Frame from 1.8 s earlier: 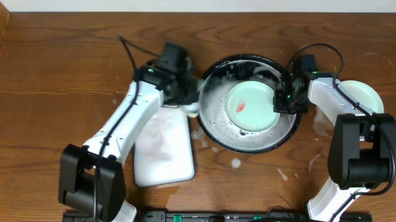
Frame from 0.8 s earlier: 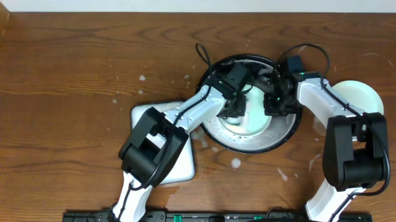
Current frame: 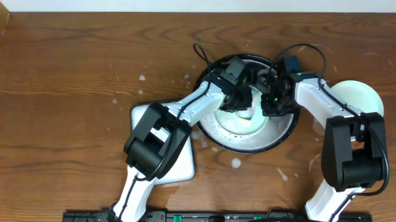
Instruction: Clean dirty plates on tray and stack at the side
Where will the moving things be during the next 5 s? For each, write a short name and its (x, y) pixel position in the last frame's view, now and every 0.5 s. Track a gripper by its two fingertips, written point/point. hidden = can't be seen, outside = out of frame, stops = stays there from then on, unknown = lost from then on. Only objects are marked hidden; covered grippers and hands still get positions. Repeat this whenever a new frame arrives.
pale green plate: (242, 110) (241, 116) (239, 114) (241, 115) (241, 114) (240, 113) (241, 113) (249, 106) (257, 99) hidden (260, 102)
green and yellow sponge: (245, 110) (236, 120) (222, 113) (243, 126) (234, 121) (215, 112) (185, 102) (169, 120) (152, 138) stops
robot's left gripper: (246, 105)/(248, 105) (234, 116)/(236, 116) (217, 107)/(219, 107) (248, 122)/(250, 122) (228, 121)/(229, 121) (212, 103)/(214, 103) (176, 92)/(178, 91) (147, 124)/(149, 124) (140, 126)/(156, 123) (136, 127)/(160, 122) (136, 127)/(160, 122)
robot's right gripper: (267, 113)/(267, 113) (267, 114)/(267, 114) (265, 114)/(265, 114) (267, 114)/(267, 114) (267, 115)/(267, 115) (266, 115)/(266, 115) (267, 113)/(267, 113) (274, 97)/(274, 97) (280, 84)/(280, 84) (268, 86)/(268, 86) (269, 86)/(269, 86)

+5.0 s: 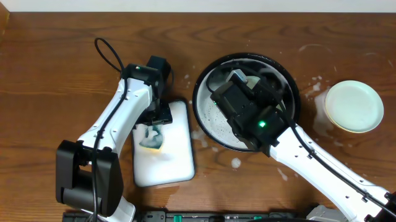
pale green plate: (260, 102) (262, 101) (263, 100) (263, 100) (263, 99) (263, 99) (262, 97) (262, 95) (286, 92) (348, 88) (353, 105)
robot's right gripper: (269, 86)/(269, 86) (274, 83)/(274, 83) (271, 83)/(271, 83) (271, 83)/(271, 83) (272, 83)/(272, 83) (272, 83)/(272, 83) (272, 83)/(272, 83) (272, 83)/(272, 83) (303, 95)/(303, 95) (381, 106)/(381, 106) (373, 99)/(381, 110)

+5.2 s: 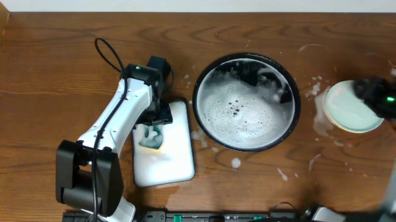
robot's left gripper: (136, 127)/(160, 122) (136, 127)/(160, 122) (136, 127)/(160, 123) (136, 127)/(160, 123) (136, 127)/(160, 123) (136, 127)/(160, 123) (130, 126)/(156, 120) (94, 120)/(119, 108) (96, 129)/(119, 120) (105, 131)/(127, 123) (106, 131)/(127, 123)
robot's right gripper: (345, 78)/(356, 87) (272, 97)/(300, 86) (292, 111)/(330, 99) (278, 134)/(312, 124) stops

